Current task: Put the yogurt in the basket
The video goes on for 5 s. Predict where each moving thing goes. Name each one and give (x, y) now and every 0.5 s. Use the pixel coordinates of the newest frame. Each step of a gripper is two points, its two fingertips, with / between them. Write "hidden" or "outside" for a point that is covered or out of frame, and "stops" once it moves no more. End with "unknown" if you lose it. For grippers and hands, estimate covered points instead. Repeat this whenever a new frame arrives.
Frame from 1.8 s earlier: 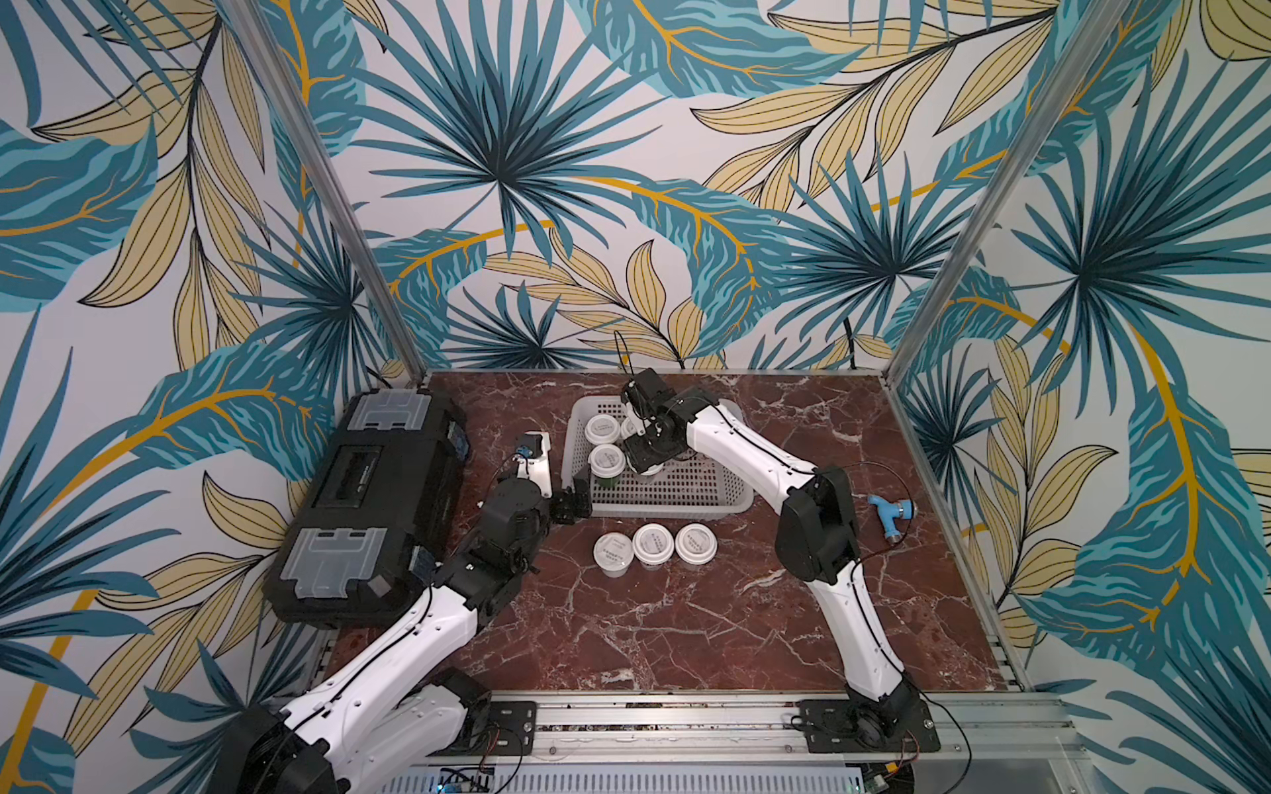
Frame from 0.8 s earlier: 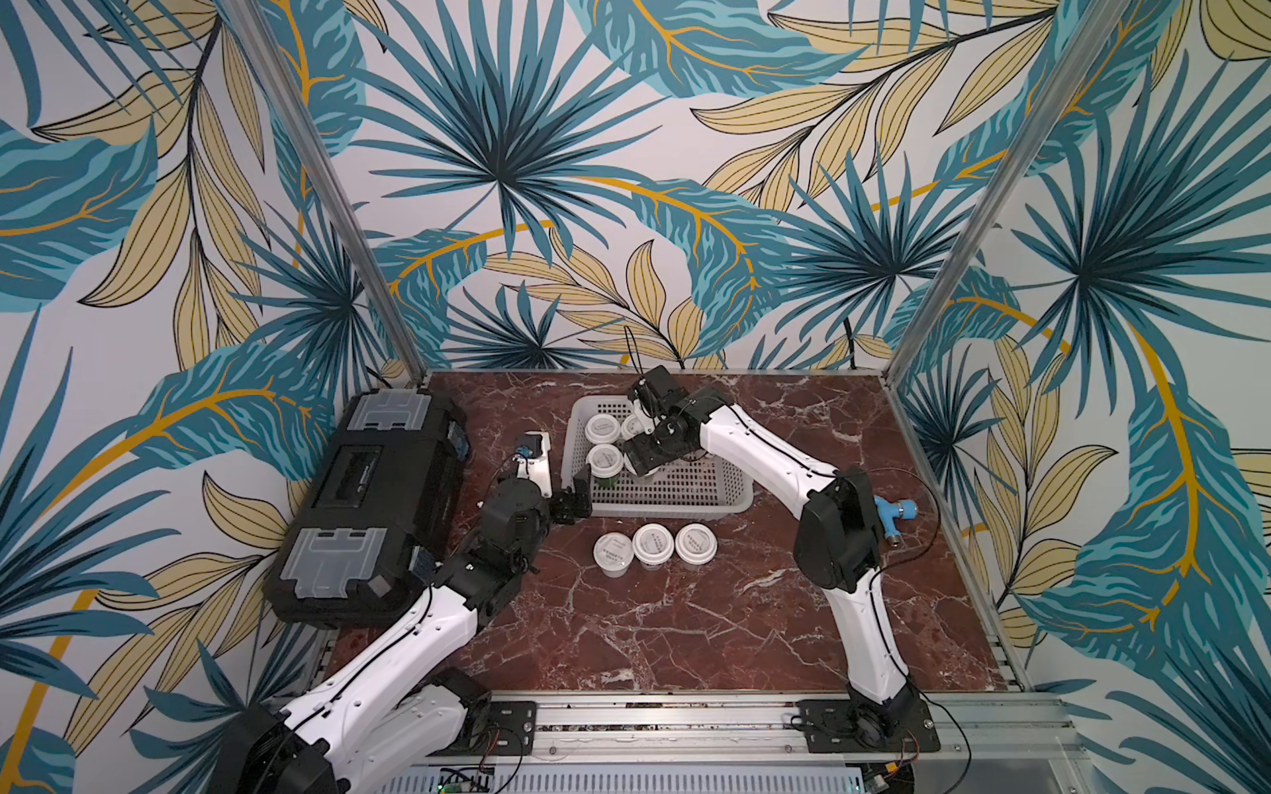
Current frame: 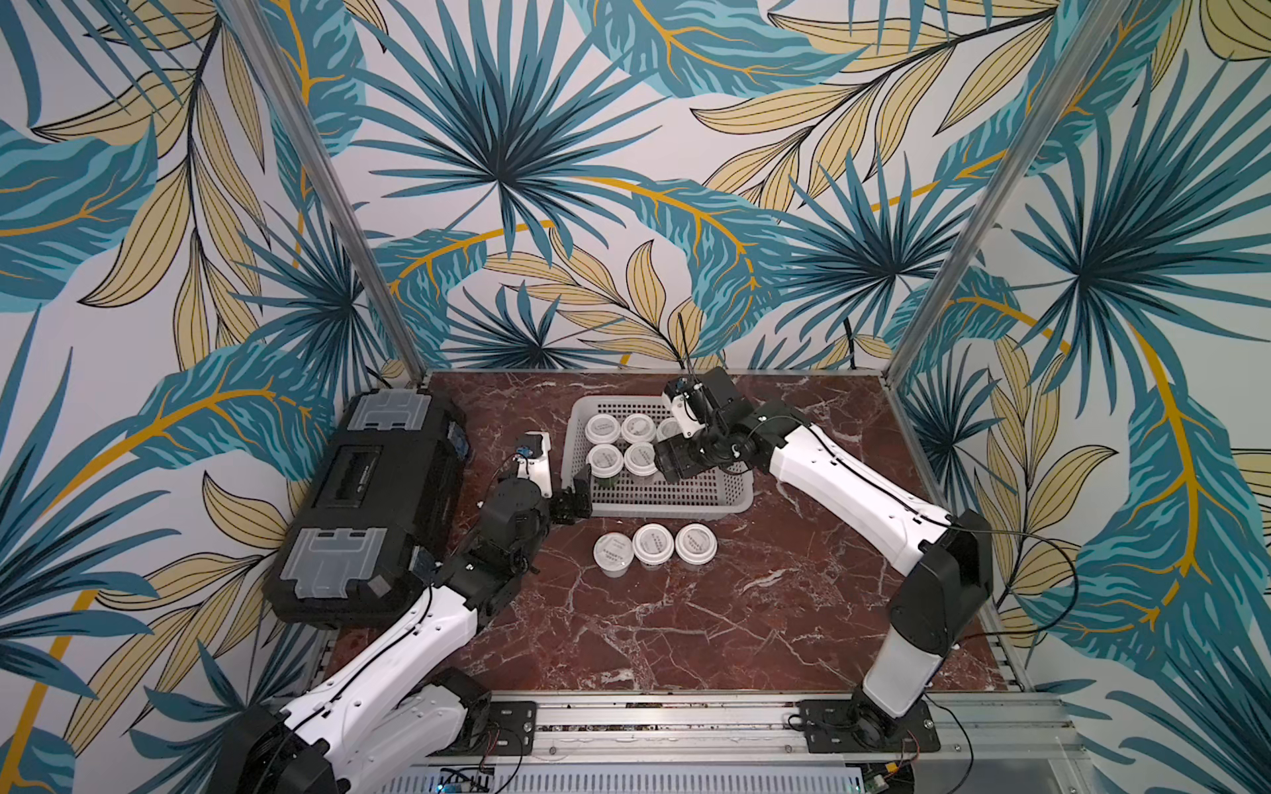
robot's right gripper: (657, 464)/(698, 447) (691, 508)/(733, 491) (714, 553)/(755, 536) (707, 547)/(747, 530) (688, 557)/(726, 538) (681, 549)/(719, 531) (680, 550)/(716, 533) (682, 549)/(714, 534) (690, 551)/(720, 536) stops

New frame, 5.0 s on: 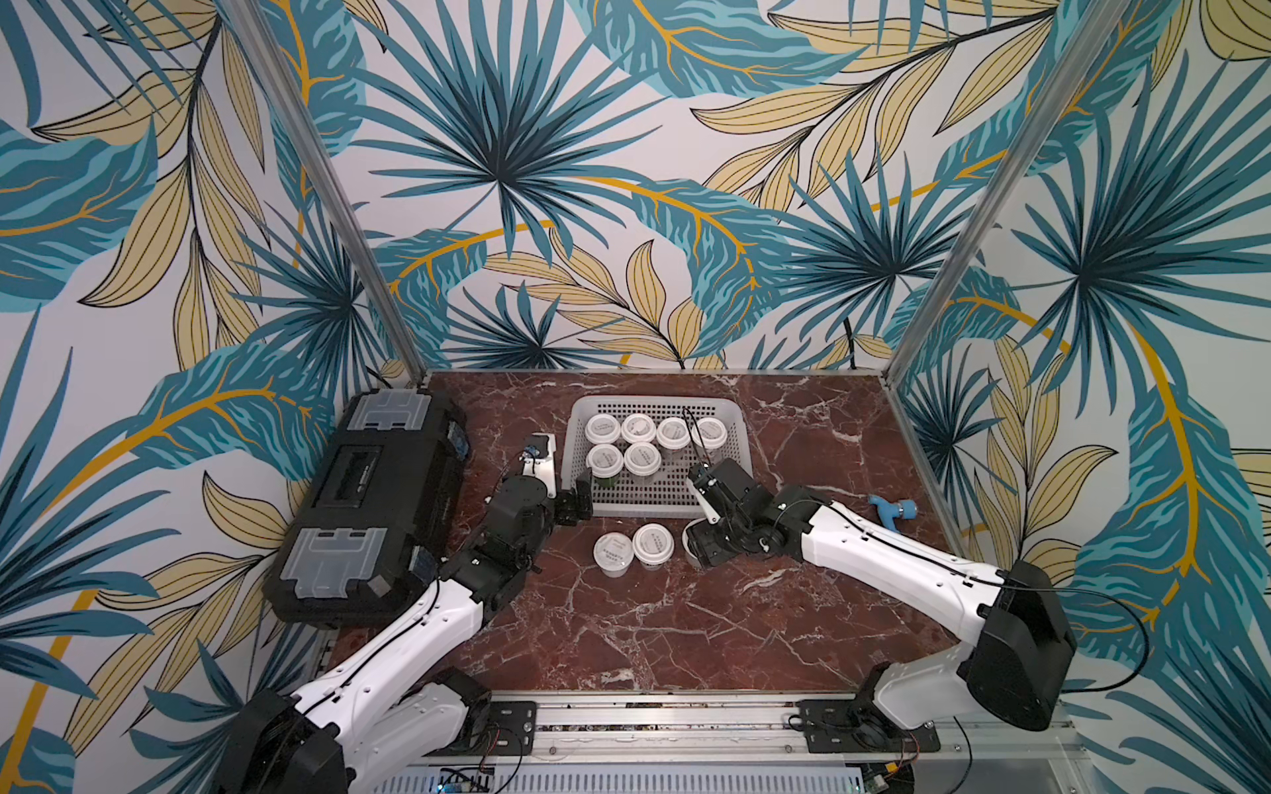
white yogurt cup: (701, 540) (697, 532) (692, 510) (688, 488) (685, 468) (686, 458) stops
robot's right gripper: (692, 546)/(723, 531) (687, 537)/(718, 521) (680, 516)/(712, 498) (678, 496)/(709, 477) (677, 472)/(708, 455) (675, 458)/(706, 442) (673, 454)/(704, 439) (672, 451)/(702, 436) (671, 451)/(701, 437) (671, 457)/(700, 444) (671, 461)/(701, 448)

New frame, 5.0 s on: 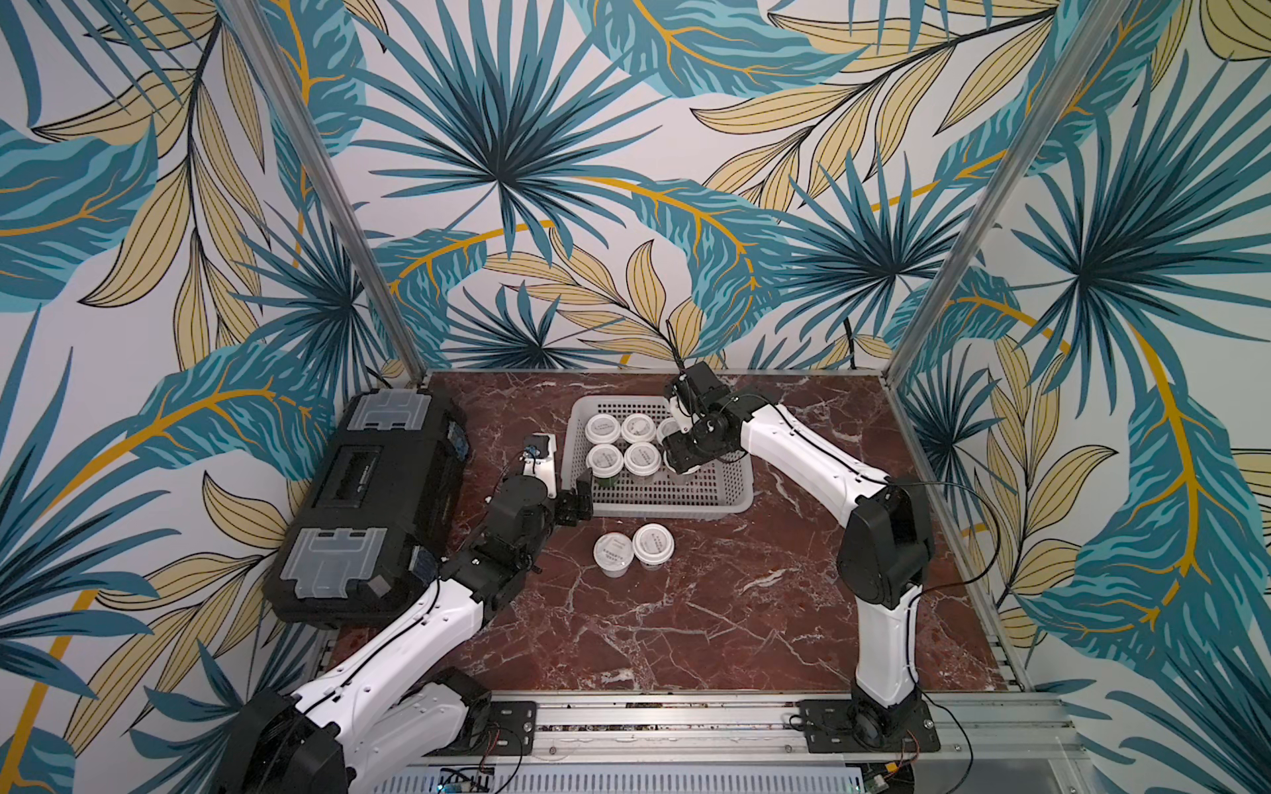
robot's right gripper: (671, 461)/(701, 448) (669, 461)/(698, 448) (665, 463)/(693, 451) (662, 463)/(690, 451) (669, 462)/(697, 450) (668, 463)/(697, 451) (665, 470)/(701, 456) (670, 465)/(709, 450) (672, 479)/(702, 469) (664, 481)/(689, 473) (660, 480)/(685, 473)

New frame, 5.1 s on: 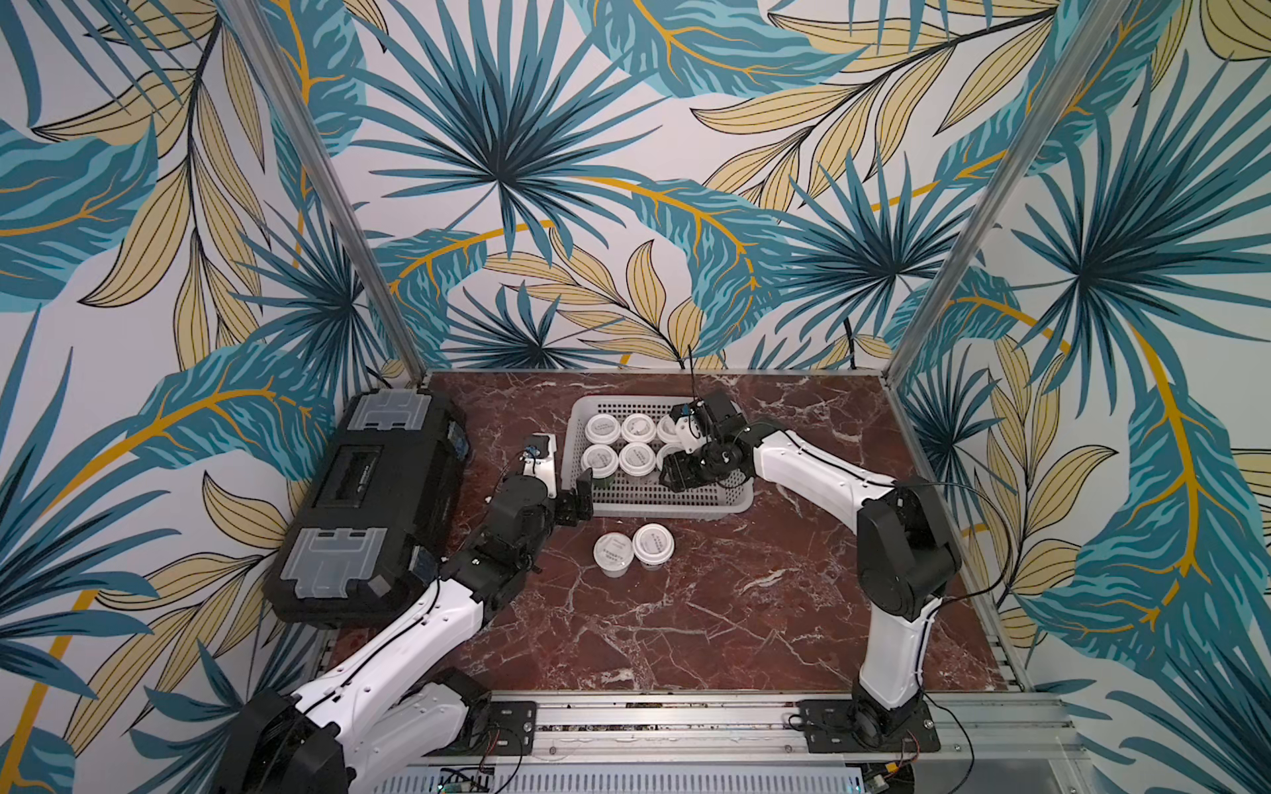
robot's left gripper: (540, 467)/(590, 471) (538, 462)/(591, 472) (564, 509)/(609, 527) (590, 556)/(630, 577) (634, 540)/(671, 563) (640, 532)/(678, 557) (633, 532)/(671, 557) (632, 514)/(674, 536) (585, 509)/(629, 521) (546, 511)/(590, 513) (546, 510)/(589, 512)
robot's right gripper: (660, 481)/(685, 474) (673, 482)/(702, 477) (710, 474)/(749, 467) (710, 477)/(748, 469) (740, 481)/(782, 476) (755, 473)/(798, 472) (753, 474)/(796, 472) (737, 474)/(778, 469) (683, 516)/(721, 500) (650, 542)/(690, 521) (637, 552)/(677, 529)

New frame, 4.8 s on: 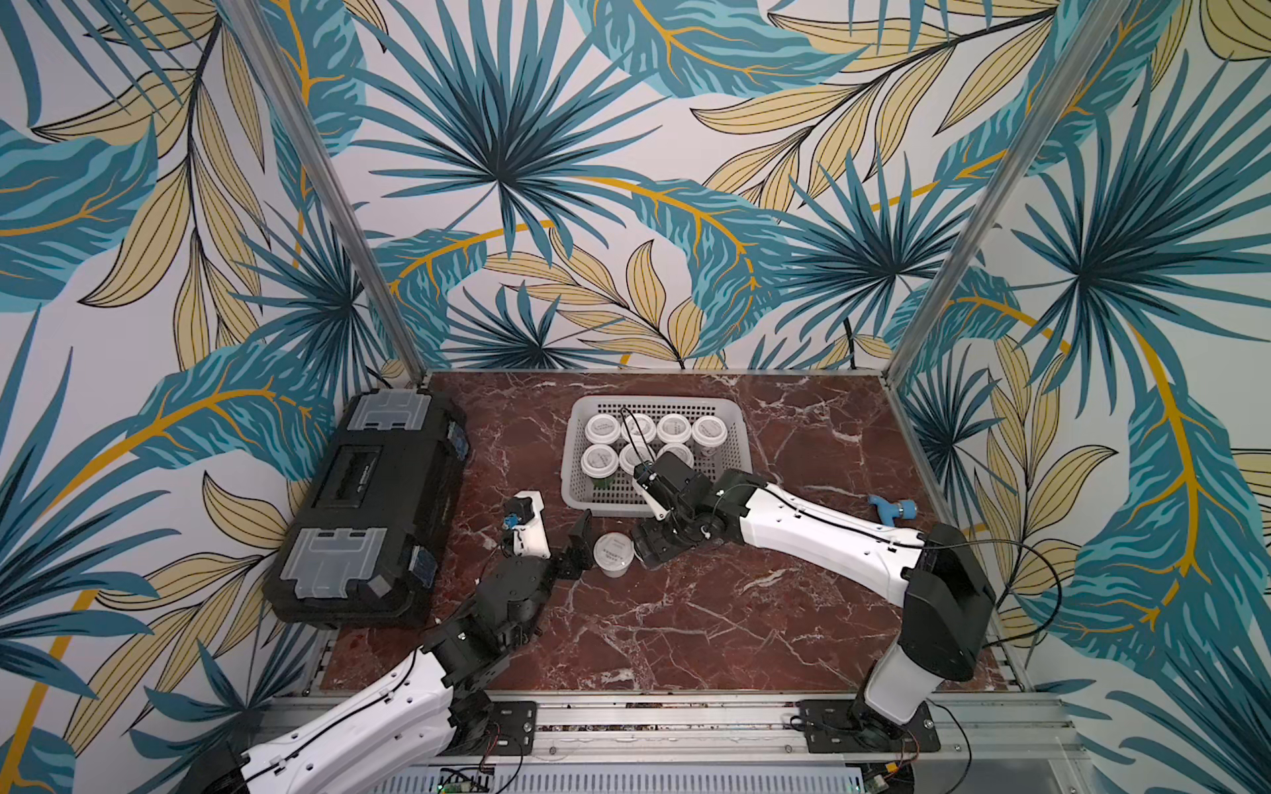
white yogurt cup: (653, 544) hidden hidden hidden hidden hidden (657, 544) (667, 532) (683, 513) (700, 494) (711, 476)
robot's right gripper: (637, 550)/(677, 528) (635, 550)/(675, 528) (637, 553)/(672, 533) (639, 555)/(672, 536) (640, 552)/(675, 532) (641, 552)/(673, 532) (644, 552)/(673, 534) (649, 541)/(679, 522) (665, 537)/(695, 516) (688, 504)/(721, 486) (702, 483)/(735, 467)

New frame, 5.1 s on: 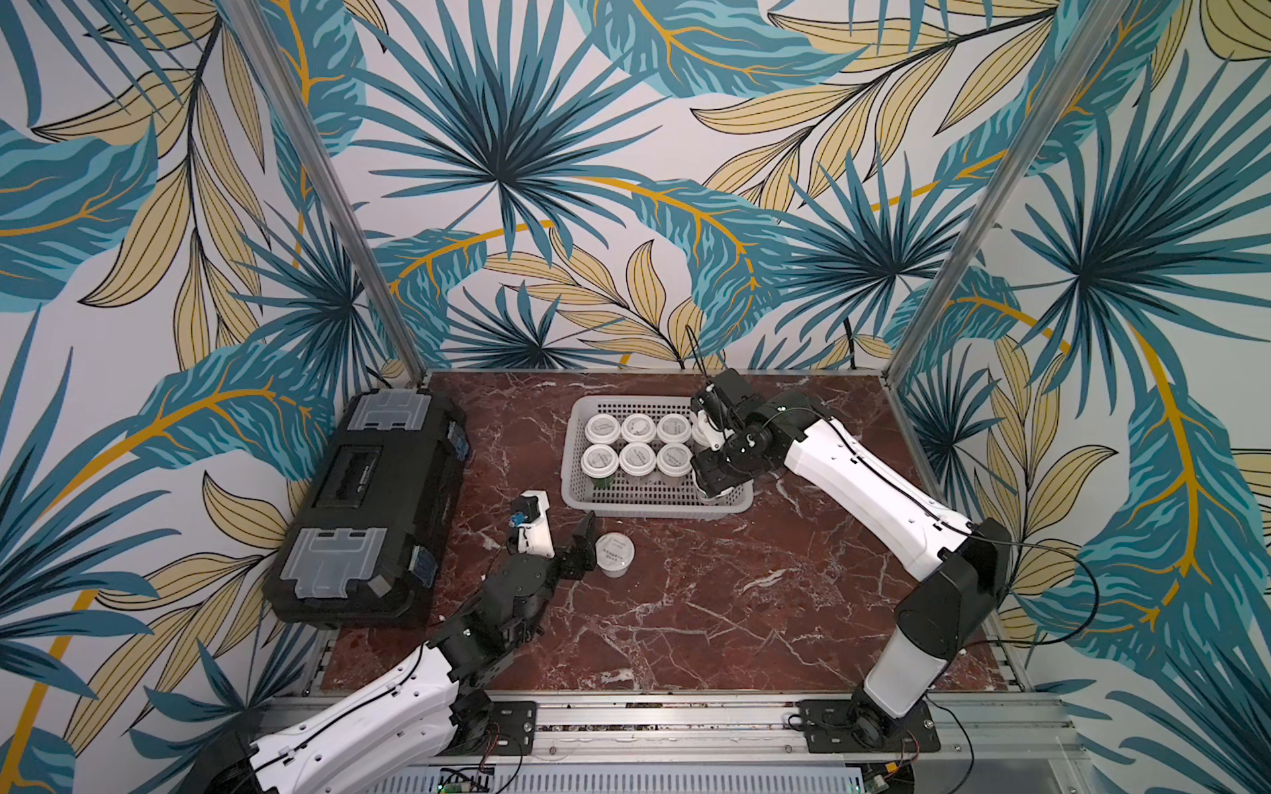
robot's right gripper: (702, 483)/(734, 467) (706, 465)/(739, 451) stops

